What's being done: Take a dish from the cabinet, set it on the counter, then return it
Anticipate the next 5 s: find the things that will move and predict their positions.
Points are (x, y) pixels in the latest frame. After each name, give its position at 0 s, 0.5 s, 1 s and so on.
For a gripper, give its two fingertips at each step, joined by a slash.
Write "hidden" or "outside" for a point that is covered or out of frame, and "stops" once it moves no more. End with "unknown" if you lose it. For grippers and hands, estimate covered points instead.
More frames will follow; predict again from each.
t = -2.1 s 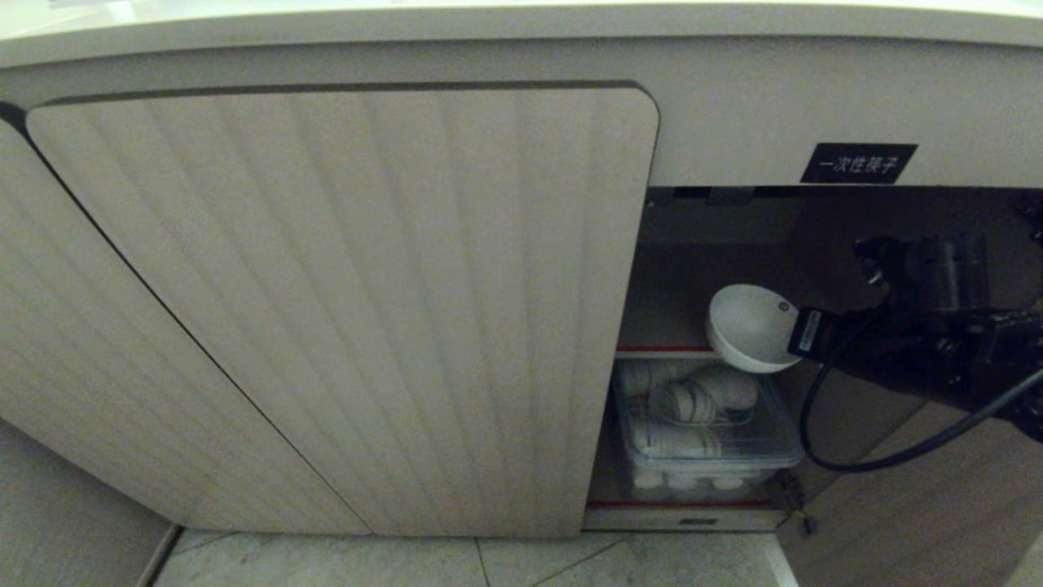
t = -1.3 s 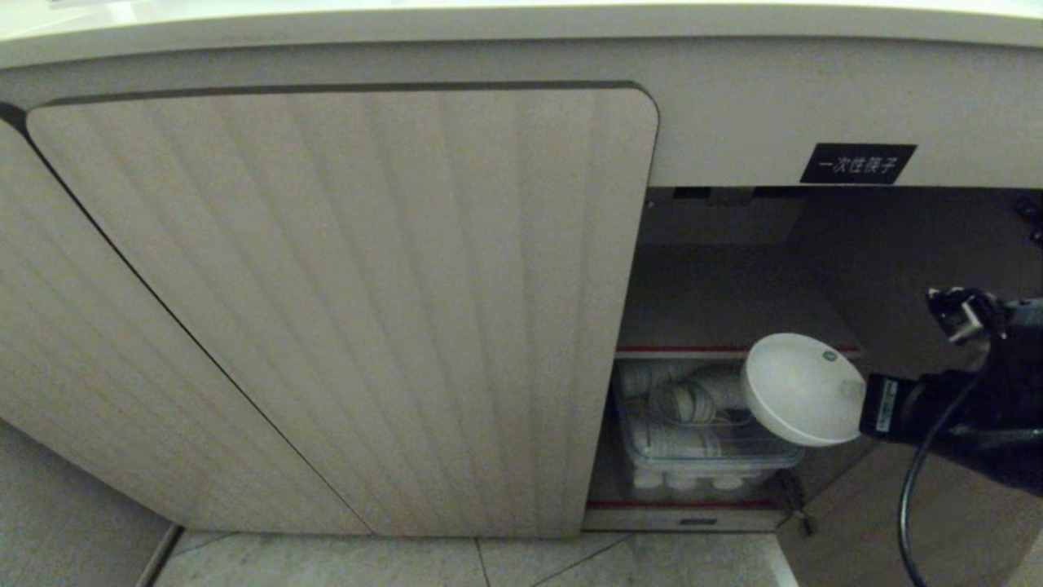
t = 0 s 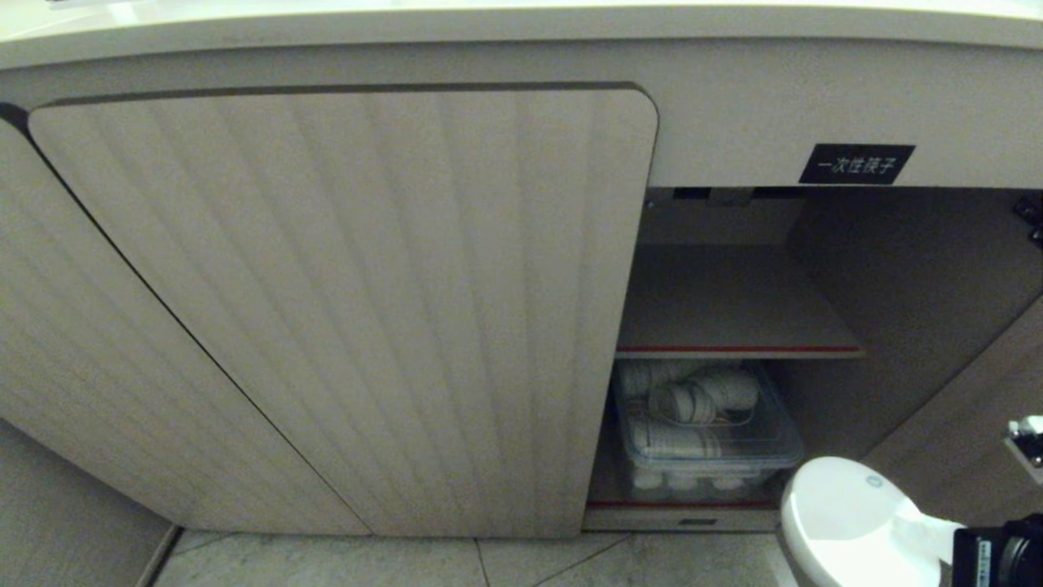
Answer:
white bowl: (857, 533) (857, 530) (852, 528) (846, 532) (842, 535) (841, 535) (839, 538) (839, 544) (838, 548) (834, 549) (831, 557)
robot's right gripper: (901, 522)/(906, 522) (901, 519)/(905, 519) (893, 515)/(897, 515) (886, 518)/(890, 518) (881, 520)/(885, 520) (879, 516)/(883, 516) (878, 524)/(882, 524) (878, 528)/(882, 528) (876, 532)/(880, 532) (871, 533)/(875, 532) (868, 543)/(872, 542)

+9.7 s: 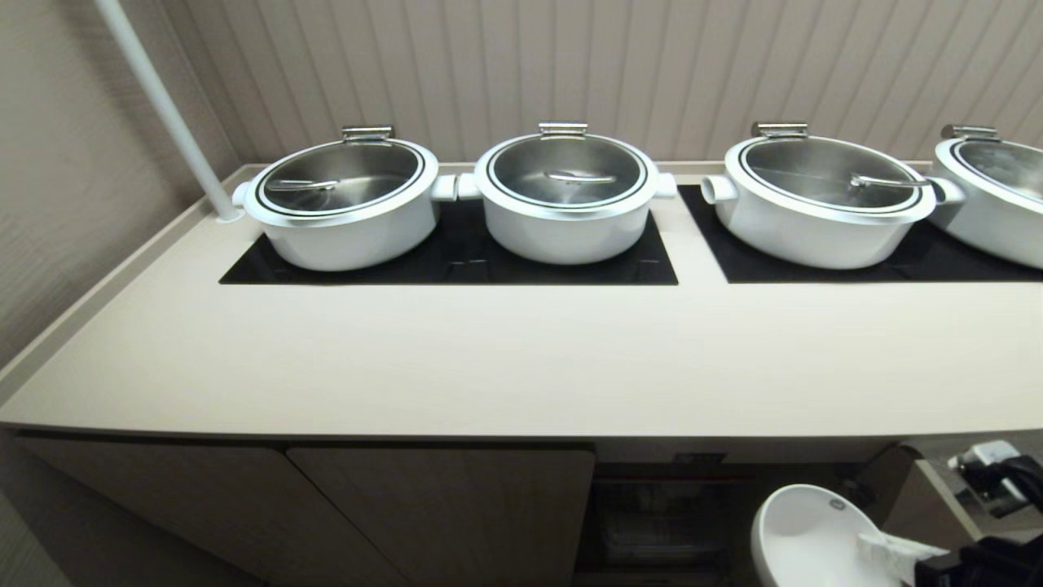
white bowl: (828, 561) (828, 562) (828, 563) (826, 555) (820, 521) (810, 481) (781, 421) (746, 375) (733, 360) stops
robot's right gripper: (865, 544)/(868, 544) (865, 545)/(868, 544) (866, 545)/(869, 544) (865, 538)/(868, 537) (862, 511)/(866, 511) (853, 473)/(856, 472) (819, 409)/(823, 409) (779, 368)/(783, 368) (764, 360)/(767, 360) stops

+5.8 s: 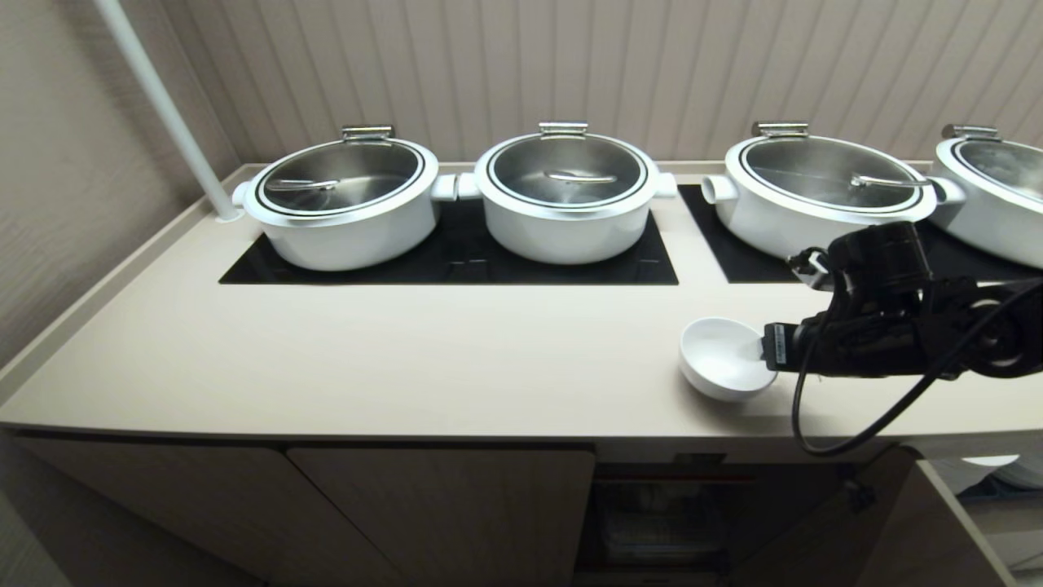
robot's right gripper: (742, 356)/(788, 359) (738, 354)/(800, 354) (745, 334)/(813, 324) (838, 313)/(848, 312) (967, 373)/(972, 373) outside outside outside stops

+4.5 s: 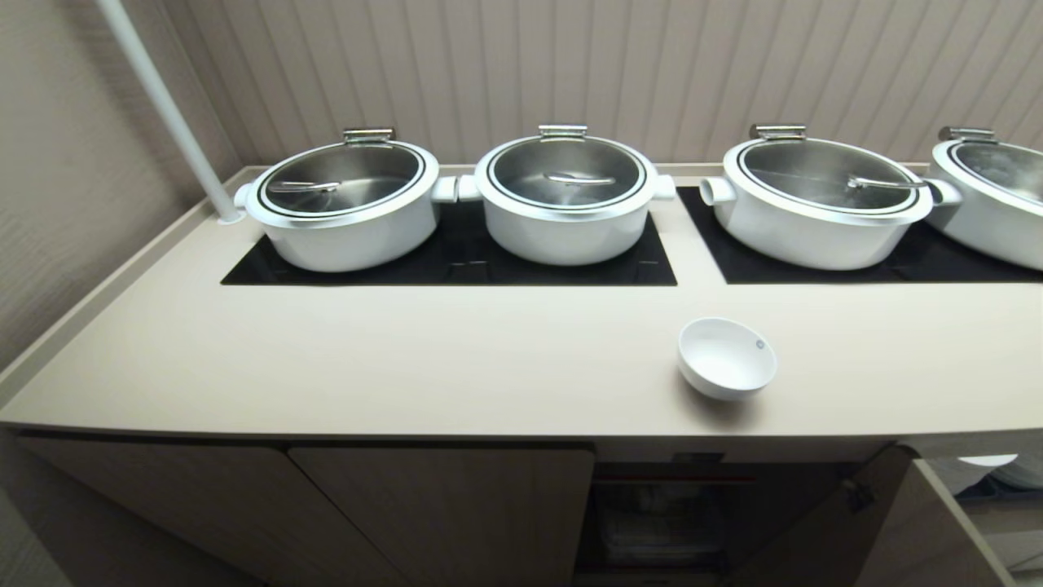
robot's right gripper: outside outside outside outside outside outside outside outside (1007, 368)/(1010, 367) (936, 305)/(939, 305) (869, 278)/(872, 278)

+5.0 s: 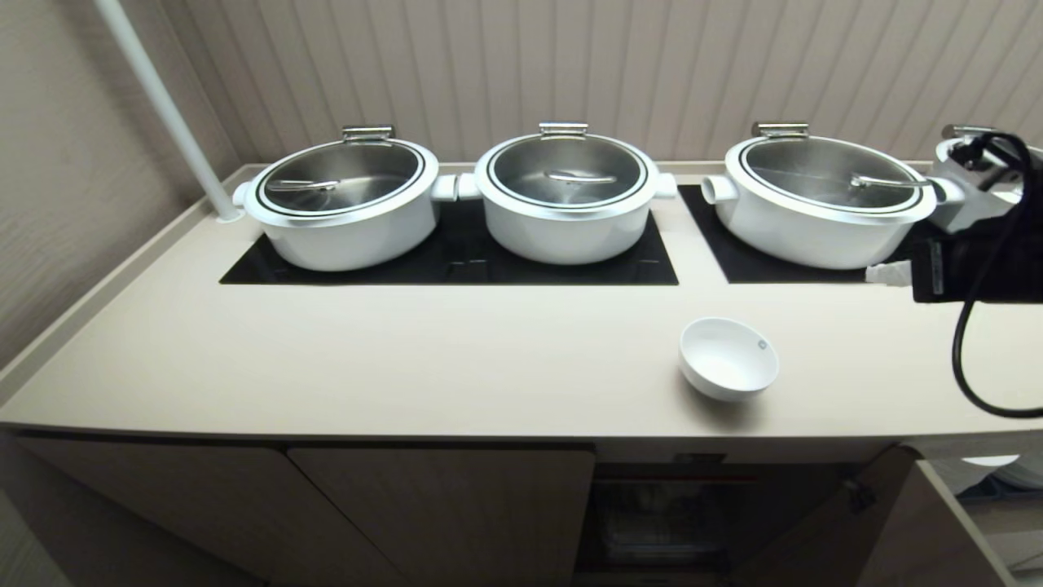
robot's right gripper: (869, 278)/(872, 278) (832, 280)/(835, 280) (784, 316)/(786, 315) (770, 329)/(772, 329) (762, 333)/(778, 331) (747, 332)/(793, 325) (739, 343)/(796, 332) (725, 351)/(785, 339) (721, 358)/(781, 346) stops

